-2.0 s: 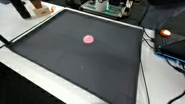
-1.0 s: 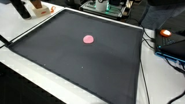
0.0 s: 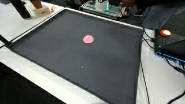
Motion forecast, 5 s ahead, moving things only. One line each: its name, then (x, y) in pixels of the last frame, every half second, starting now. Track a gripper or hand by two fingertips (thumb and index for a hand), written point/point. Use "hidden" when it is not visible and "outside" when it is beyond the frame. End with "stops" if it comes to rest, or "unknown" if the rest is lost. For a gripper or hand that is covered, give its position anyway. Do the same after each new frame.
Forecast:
white dough scraper: hidden hidden hidden hidden hidden hidden hidden (97, 25) (99, 28) (100, 30) (100, 33)
person's hand: (121, 1)/(122, 5) (168, 13)/(168, 17) outside outside outside outside outside outside outside outside outside
gripper: outside outside outside outside outside outside (93, 15)/(94, 15) (97, 24)/(97, 24) (97, 27)/(98, 27) (98, 28)/(99, 28) (100, 31)/(100, 31)

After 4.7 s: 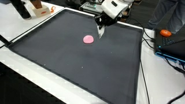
white dough scraper: (101, 31) (100, 35) (99, 38) (96, 39) (92, 39) (86, 39) (84, 37) (83, 33) (83, 28) (84, 26) (84, 24)
gripper: (99, 28)/(100, 29) (99, 33)/(100, 33) (98, 36)/(98, 36) (95, 37)/(95, 37) (92, 37)/(92, 37) (86, 39)/(86, 39) (84, 39)/(85, 39) (83, 34)/(83, 35) (83, 29)/(83, 30) (83, 27)/(84, 27) (84, 26)/(84, 26)

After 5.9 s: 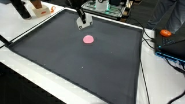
white dough scraper: (85, 21) (86, 21) (90, 22) (94, 25) (99, 28) (98, 29) (95, 30) (94, 34) (92, 37) (91, 40) (91, 39)
gripper: (84, 23)/(84, 23) (86, 23)/(86, 23) (89, 23)/(90, 23) (95, 26)/(95, 26) (98, 28)/(99, 29) (98, 28)/(99, 28) (92, 31)/(93, 31) (89, 37)/(90, 37) (91, 37)/(91, 38) stops

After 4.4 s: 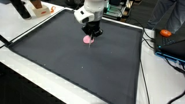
white dough scraper: (91, 40) (91, 40) (91, 38) (91, 37) (91, 36) (91, 35) (92, 34) (92, 35) (92, 37) (94, 40) (96, 41)
small pink dough piece: (92, 40) (92, 40) (92, 40) (92, 39) (92, 39) (93, 38) (93, 38) (93, 38) (93, 39) (95, 42) (98, 45)
gripper: (91, 39)/(92, 39) (91, 39)/(92, 39) (92, 38)/(92, 38) (91, 37)/(92, 37) (91, 36)/(92, 36) (92, 34)/(92, 34) (92, 34)/(92, 34) (92, 35)/(92, 35) (92, 37)/(92, 37) (93, 40)/(93, 40) (96, 43)/(96, 43)

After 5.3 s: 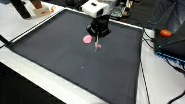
white dough scraper: (97, 41) (97, 38) (98, 35) (102, 34) (106, 34) (110, 34) (111, 36) (110, 37) (106, 38) (99, 38) (90, 37)
gripper: (96, 41)/(96, 42) (97, 35)/(97, 35) (97, 35)/(97, 35) (101, 32)/(102, 32) (107, 29)/(107, 30) (109, 33)/(109, 33) (109, 36)/(110, 36) (108, 37)/(109, 37) (105, 37)/(105, 37) (98, 37)/(99, 37) (91, 36)/(91, 36)

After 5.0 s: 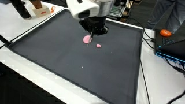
white dough scraper: (90, 37) (82, 36) (81, 33) (79, 29) (79, 25) (80, 23) (81, 22) (82, 22) (81, 21) (81, 20) (80, 20)
gripper: (91, 36)/(91, 36) (83, 35)/(83, 36) (81, 34)/(81, 35) (79, 31)/(79, 31) (79, 26)/(79, 27) (80, 25)/(80, 25) (81, 24)/(81, 24) (82, 23)/(82, 23) (81, 23)/(81, 23) (81, 22)/(81, 22) (79, 20)/(80, 20)

